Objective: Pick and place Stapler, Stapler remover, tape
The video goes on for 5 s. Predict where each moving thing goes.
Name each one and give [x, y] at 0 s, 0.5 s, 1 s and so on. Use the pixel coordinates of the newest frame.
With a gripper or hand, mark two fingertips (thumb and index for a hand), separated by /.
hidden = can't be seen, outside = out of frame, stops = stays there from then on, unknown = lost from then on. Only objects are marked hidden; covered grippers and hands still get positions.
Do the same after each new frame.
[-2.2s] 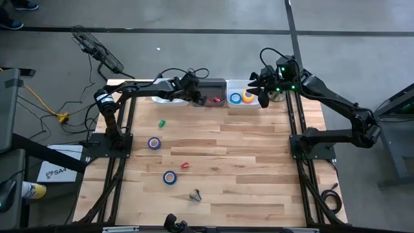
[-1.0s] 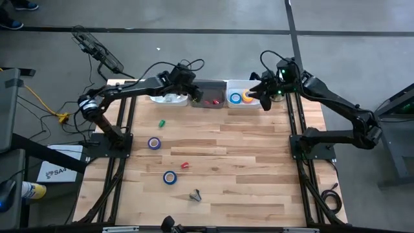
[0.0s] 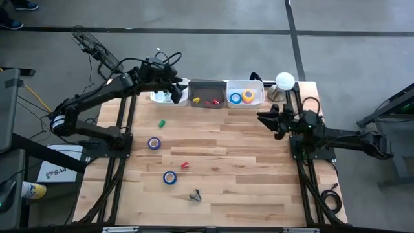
robot's left gripper: [182, 80]/[186, 86] [179, 79]/[183, 85] [177, 77]/[182, 83] [178, 76]/[183, 81] [177, 75]/[182, 81] [174, 76]/[179, 82] [171, 83]/[176, 88] [173, 105]/[176, 110] [173, 117]/[177, 122] [178, 134]/[182, 140] [184, 149]/[187, 155]
robot's right gripper: [256, 118]/[256, 114] [264, 115]/[264, 111] [263, 112]/[264, 108] [260, 114]/[261, 110] [258, 119]/[259, 115] [258, 117]/[260, 114] [257, 122]/[258, 119] stops

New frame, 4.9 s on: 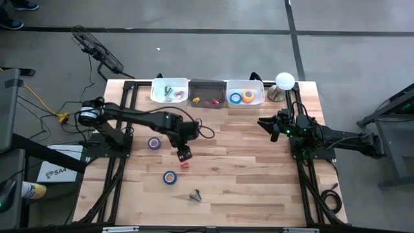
small red stapler: [185, 165] hidden hidden hidden hidden hidden hidden hidden hidden hidden [199, 95]
robot's left gripper: [183, 147]/[186, 153] [182, 157]/[184, 164] [183, 160]/[185, 167] [184, 160]/[186, 166] [184, 162]/[185, 165] [187, 160]/[187, 162] [203, 137]/[204, 139] [206, 109]/[206, 111] [202, 92]/[203, 94] [198, 91]/[200, 92] [198, 90]/[201, 92]

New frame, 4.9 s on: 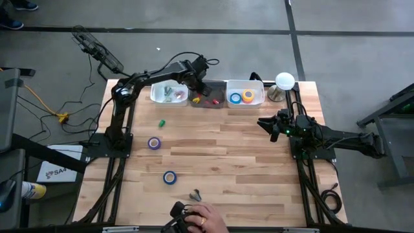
human hand: [196, 205]/[186, 210] [197, 206]/[186, 213] [190, 213]/[179, 220] [183, 219]/[172, 227] outside outside outside outside outside outside outside
robot's left gripper: [199, 90]/[202, 91] [199, 93]/[202, 94] [197, 94]/[203, 97] [180, 95]/[187, 99] [164, 111]/[171, 115] [158, 119]/[165, 124] [158, 122]/[165, 126] [159, 121]/[166, 126] [161, 121]/[166, 125] [167, 123]/[168, 124] [183, 110]/[185, 111]

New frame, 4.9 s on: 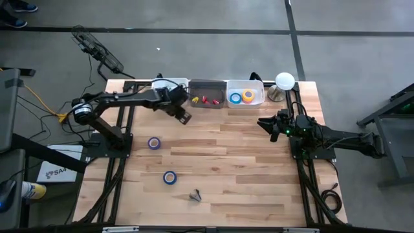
robot's left gripper: [180, 112]/[182, 114] [193, 102]/[194, 103] [198, 96]/[200, 97] [196, 97]/[199, 98] [196, 97]/[200, 99] [194, 96]/[199, 98] [179, 102]/[184, 106] [171, 113]/[175, 119] [183, 145]/[181, 152] [191, 172]/[186, 179] [198, 188]/[186, 198]

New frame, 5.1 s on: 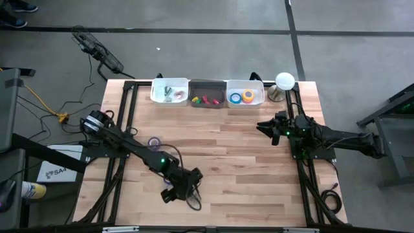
gray staple remover: [195, 195] [195, 195] [195, 195] [195, 195] [195, 195] [196, 195] [198, 194] [199, 178] [196, 145] [193, 119] hidden
robot's left gripper: [197, 190]/[185, 199] [200, 191]/[188, 200] [201, 189]/[189, 198] [200, 190]/[189, 199] [200, 190]/[189, 199] [201, 189]/[190, 198] [199, 190]/[192, 197] [204, 184]/[202, 187] [203, 150]/[203, 153] [187, 115]/[188, 118] [174, 98]/[176, 99]

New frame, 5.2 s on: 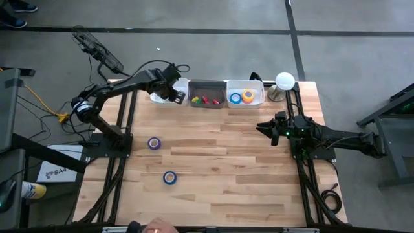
human hand: [154, 222]/[144, 230] [153, 211]/[143, 222] [169, 223]/[162, 230] outside outside outside outside outside outside outside outside
robot's left gripper: [169, 95]/[173, 97] [164, 96]/[168, 97] [166, 95]/[170, 97] [166, 92]/[172, 98] [165, 92]/[172, 99] [155, 98]/[164, 103] [145, 113]/[154, 119] [145, 129]/[153, 135] [147, 133]/[153, 140] [149, 133]/[156, 140] [148, 136]/[152, 141]

